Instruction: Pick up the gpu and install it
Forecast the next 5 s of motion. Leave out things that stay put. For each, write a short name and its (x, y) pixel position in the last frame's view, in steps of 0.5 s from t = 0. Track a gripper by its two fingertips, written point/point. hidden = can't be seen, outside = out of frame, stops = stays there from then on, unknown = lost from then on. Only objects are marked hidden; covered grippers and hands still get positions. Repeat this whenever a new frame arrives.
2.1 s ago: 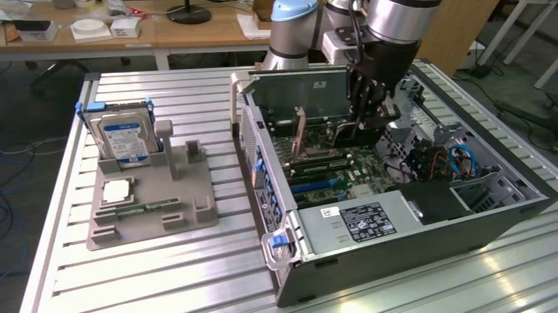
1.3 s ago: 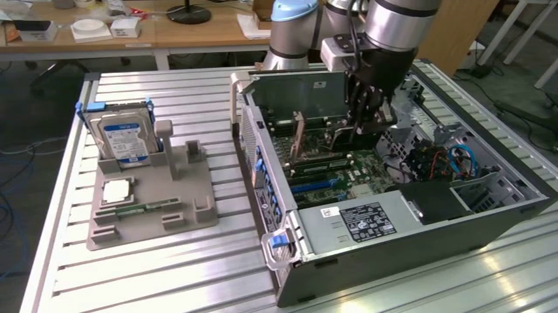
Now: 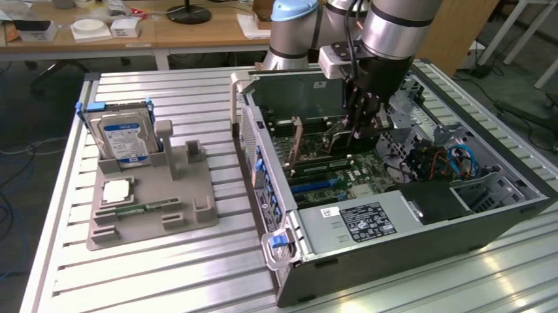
black graphics card with metal bracket: (334, 145) (334, 145) (333, 146) (330, 147) (328, 151) (326, 154) (324, 158) (321, 161) (320, 164) (318, 166) (316, 169)
gripper: (350, 136)/(353, 142) (350, 136)/(353, 142) (349, 136)/(353, 142) (347, 137)/(350, 143) (345, 140)/(349, 147) (341, 144)/(344, 151) (337, 149)/(340, 156) (335, 154)/(339, 161) (331, 157)/(334, 164) (330, 160)/(333, 167) (327, 162)/(330, 169)

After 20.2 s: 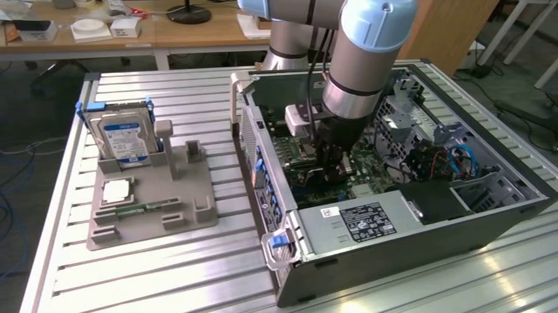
gripper: (320, 170)/(325, 182) (321, 166)/(327, 178) (323, 161)/(328, 174) (323, 160)/(329, 172) (325, 164)/(327, 168) (326, 166)/(326, 166) (326, 166)/(326, 166) (326, 166)/(326, 166) (325, 166)/(325, 166) (319, 167)/(319, 167) (313, 169)/(313, 169)

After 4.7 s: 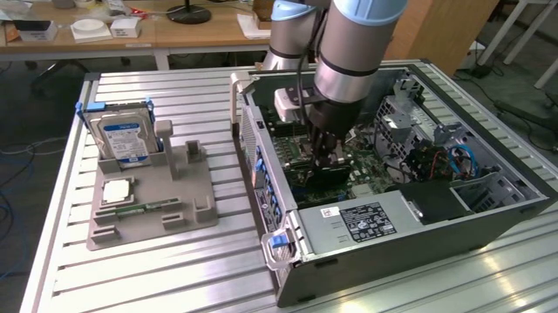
gripper: (317, 168)/(317, 168) (310, 169)/(310, 169) (303, 171)/(303, 171) (296, 172)/(296, 172) (295, 172)/(295, 172) (291, 172)/(291, 172) stops

